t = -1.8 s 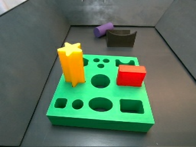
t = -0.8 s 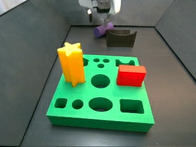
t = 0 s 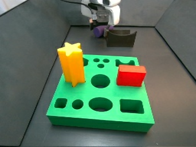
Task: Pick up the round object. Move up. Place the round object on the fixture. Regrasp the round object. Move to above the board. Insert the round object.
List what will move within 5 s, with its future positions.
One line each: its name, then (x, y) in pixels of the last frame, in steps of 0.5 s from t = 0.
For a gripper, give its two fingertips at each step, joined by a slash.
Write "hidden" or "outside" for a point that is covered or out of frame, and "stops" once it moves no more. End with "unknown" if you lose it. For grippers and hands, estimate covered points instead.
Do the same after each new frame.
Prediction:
purple cylinder: (104, 30) (103, 30) (101, 29) (99, 28) (99, 28) (98, 26) (98, 22) (98, 14) (98, 3) hidden hidden
gripper: (105, 36)/(93, 31) (104, 38)/(93, 32) (98, 37)/(89, 31) (100, 35)/(92, 29) (97, 33)/(93, 31) (96, 32)/(92, 30) (96, 27)/(92, 24) (96, 21)/(92, 18) (96, 10)/(92, 7) outside outside

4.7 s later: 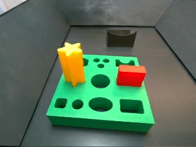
purple cylinder: hidden hidden hidden hidden hidden (122, 2) (122, 8) (121, 23) (122, 29) stops
gripper: outside outside outside outside (130, 4)/(120, 5) (130, 4)/(120, 5) (129, 11)/(120, 11) (127, 29)/(119, 28) (127, 34)/(119, 33) (132, 34)/(114, 34) (135, 21)/(116, 20)

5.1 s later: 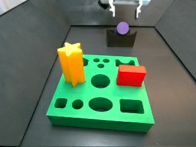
gripper: (136, 18)/(116, 18) (140, 6)/(118, 4) (141, 1)/outside (140, 2)/outside (139, 1)/outside outside outside outside (133, 5)/(113, 4) (130, 18)/(112, 18) (129, 30)/(111, 30)

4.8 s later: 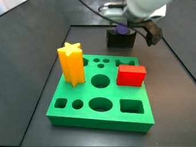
purple cylinder: (122, 30) (122, 30) (121, 28) (121, 19) (123, 6) (123, 0) hidden hidden hidden hidden hidden
gripper: (129, 26)/(111, 26) (129, 33)/(112, 33) (124, 33)/(116, 33) (126, 21)/(118, 21) (128, 7)/(119, 7) outside outside outside outside outside outside

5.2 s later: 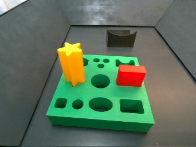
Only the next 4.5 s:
purple cylinder: hidden hidden (110, 13) (105, 24) (98, 43) (98, 58) (97, 63) (98, 66) (95, 68) (93, 70)
green board with holes: (100, 91) (100, 91) (100, 91) (100, 91) (100, 91) (100, 91) (100, 91) (99, 89) (95, 87) (92, 86)
yellow star peg: (72, 64) (72, 64) (72, 64) (72, 64) (72, 64) (72, 64) (72, 64) (71, 63) (67, 61) (65, 60)
red block: (131, 76) (131, 76) (131, 76) (131, 76) (131, 76) (131, 76) (131, 76) (129, 75) (125, 72) (122, 72)
gripper: outside outside outside (114, 17)/(99, 13) (102, 44)/(90, 38) (103, 61)/(94, 54) (101, 66)/(91, 59) (106, 68)/(97, 61) (100, 69)/(92, 61) (95, 73)/(88, 65)

